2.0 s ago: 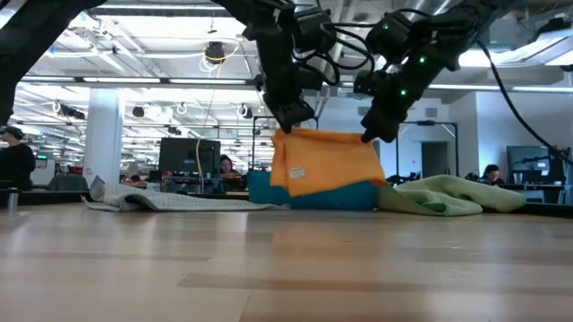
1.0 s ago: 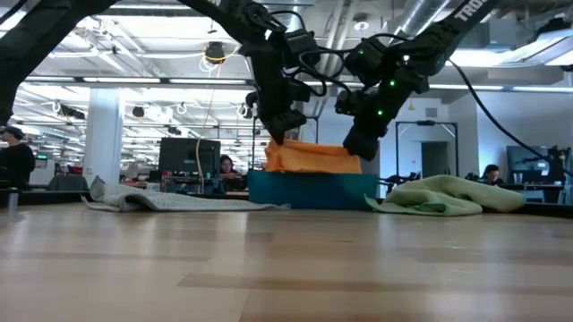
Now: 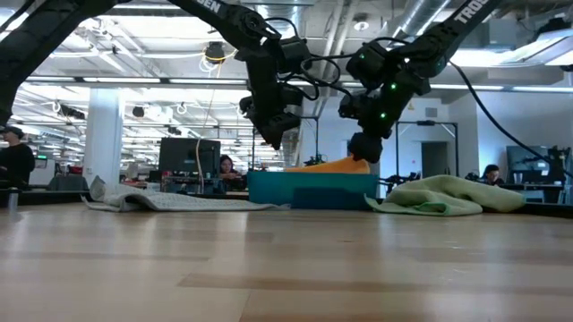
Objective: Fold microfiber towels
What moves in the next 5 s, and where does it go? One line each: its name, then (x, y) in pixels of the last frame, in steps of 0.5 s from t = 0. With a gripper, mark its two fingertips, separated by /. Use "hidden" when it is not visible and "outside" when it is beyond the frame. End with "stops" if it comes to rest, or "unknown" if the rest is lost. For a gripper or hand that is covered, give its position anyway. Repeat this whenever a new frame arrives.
gray waffle-weave towel: (170, 199) (170, 199) (170, 199) (170, 199) (170, 200) (171, 201) (189, 209) (188, 212) stops
robot's left gripper: (270, 144)/(276, 149) (250, 113)/(256, 118) (207, 107)/(211, 112) (169, 170)/(174, 179) (174, 198)/(178, 207) (172, 208)/(173, 217) (188, 222)/(187, 226) (181, 193)/(175, 191) (90, 166)/(83, 166) (21, 179)/(20, 188) (15, 200)/(13, 215)
robot's right gripper: (354, 159)/(358, 150) (356, 132)/(363, 122) (344, 115)/(341, 109) (344, 125)/(337, 119) (343, 122)/(337, 118) (343, 122)/(338, 118) (366, 123)/(353, 119) (390, 118)/(363, 114) (383, 215)/(345, 191) (357, 236)/(334, 216) (345, 231)/(344, 230)

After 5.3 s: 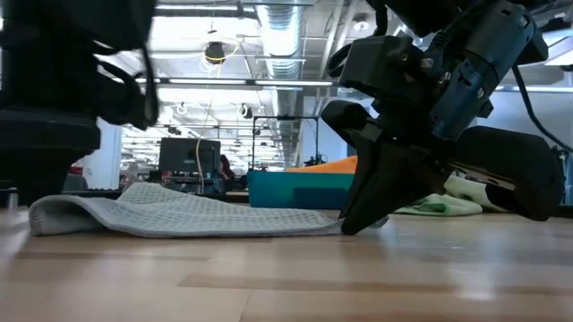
gray waffle-weave towel: (185, 216) (187, 215) (188, 215) (194, 206) (220, 166) (258, 131) (281, 112) (282, 106) (298, 98) (303, 95) (301, 107)
robot's left gripper: (37, 207)/(36, 221) (55, 222)/(46, 231) (45, 229)/(32, 237) (38, 228)/(38, 228) (85, 129)/(85, 129) (147, 60)/(147, 60) (173, 4)/(173, 4) outside outside outside outside
robot's right gripper: (346, 231)/(345, 230) (346, 232)/(345, 231) (348, 233)/(347, 232) (355, 207)/(354, 207) (363, 110)/(363, 110) (376, 33)/(376, 33) (384, 18)/(384, 18) (389, 13)/(389, 13) outside outside outside

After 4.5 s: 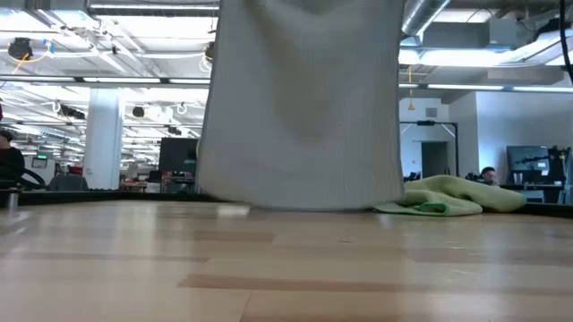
gray waffle-weave towel: (303, 95) (301, 107) (300, 135) (305, 179) (299, 182) (294, 185) (293, 187) (304, 201) (306, 209) (299, 212) (296, 213)
robot's left gripper: outside outside (119, 29)/(119, 29) outside (111, 113)/(111, 113) (165, 131)/(165, 131) (180, 137)/(180, 137) (182, 139)/(184, 141) (175, 141)/(182, 149) (152, 148)/(145, 153) (143, 182)/(132, 192)
robot's right gripper: outside outside (478, 46)/(478, 47) (563, 127)/(562, 128) (460, 140)/(459, 140) (411, 150)/(411, 149) (404, 152)/(404, 152) (406, 164)/(407, 162) (393, 167)/(395, 161) (389, 148)/(390, 143) (397, 141)/(395, 136)

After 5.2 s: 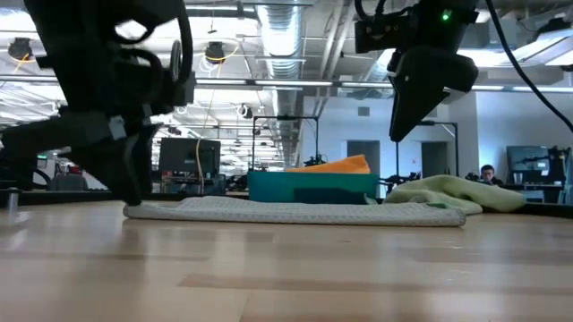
gray waffle-weave towel: (296, 213) (296, 213) (298, 212) (307, 207) (321, 195) (370, 197) (390, 195) (394, 195) (398, 213) stops
robot's left gripper: (147, 195)/(136, 206) (149, 212)/(141, 223) (144, 218)/(140, 224) (185, 182)/(184, 182) (293, 137)/(293, 137) (377, 146)/(377, 146) (412, 126)/(412, 126) (421, 131)/(423, 134) (425, 124)/(432, 130) (375, 143)/(375, 151) (344, 178)/(340, 188)
robot's right gripper: (395, 140)/(393, 135) (395, 140)/(393, 135) (403, 138)/(401, 133) (416, 95)/(416, 94) (425, 63)/(424, 65) (426, 61)/(426, 63) (433, 65)/(432, 66) (433, 64)/(432, 66) (433, 64)/(432, 66) (451, 70)/(446, 72) (481, 103)/(465, 104)

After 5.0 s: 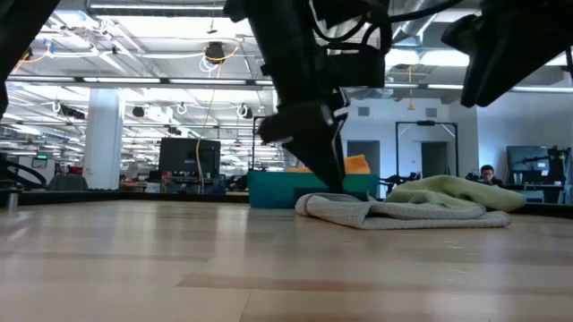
gray waffle-weave towel: (398, 213) (390, 213) (381, 212) (373, 212) (365, 212) (357, 213) (353, 213) stops
robot's left gripper: (344, 178)/(340, 188) (317, 191)/(316, 201) (288, 209)/(283, 218) (268, 217)/(263, 225) (255, 222)/(246, 228) (273, 192)/(266, 198) (260, 148)/(254, 152) (249, 144)/(243, 148) (253, 119)/(248, 123) (233, 75)/(231, 76) (224, 67)/(221, 68)
robot's right gripper: (481, 103)/(465, 104) (427, 174)/(419, 169) (425, 216)/(419, 207) (418, 215)/(412, 206) (443, 214)/(431, 204) (453, 193)/(435, 184) (427, 197)/(412, 188) (425, 205)/(412, 197) (423, 204)/(416, 200) (424, 208)/(418, 204) (425, 209)/(420, 207)

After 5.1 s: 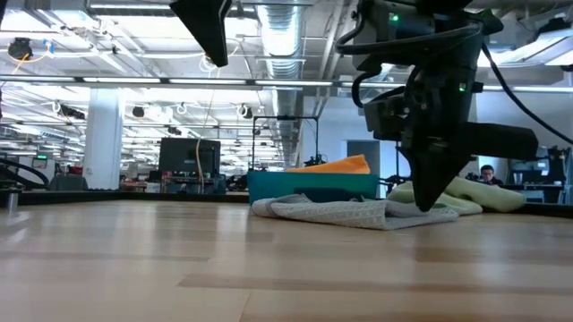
robot's left gripper: (223, 66)/(220, 67) (222, 66)/(219, 67) (222, 66)/(219, 67) (206, 70)/(201, 72) (164, 98)/(156, 101) (201, 120)/(191, 122) (234, 152)/(222, 163) (244, 164)/(232, 175) (253, 157)/(242, 167) (268, 160)/(259, 169) (289, 189)/(280, 202)
robot's right gripper: (423, 209)/(422, 208) (432, 194)/(431, 194) (437, 196)/(435, 194) (453, 180)/(442, 174) (486, 155)/(474, 150) (488, 143)/(466, 140) (433, 151)/(422, 150) (426, 178)/(414, 172) (424, 212)/(416, 202) (425, 222)/(418, 213) (420, 220)/(420, 219)

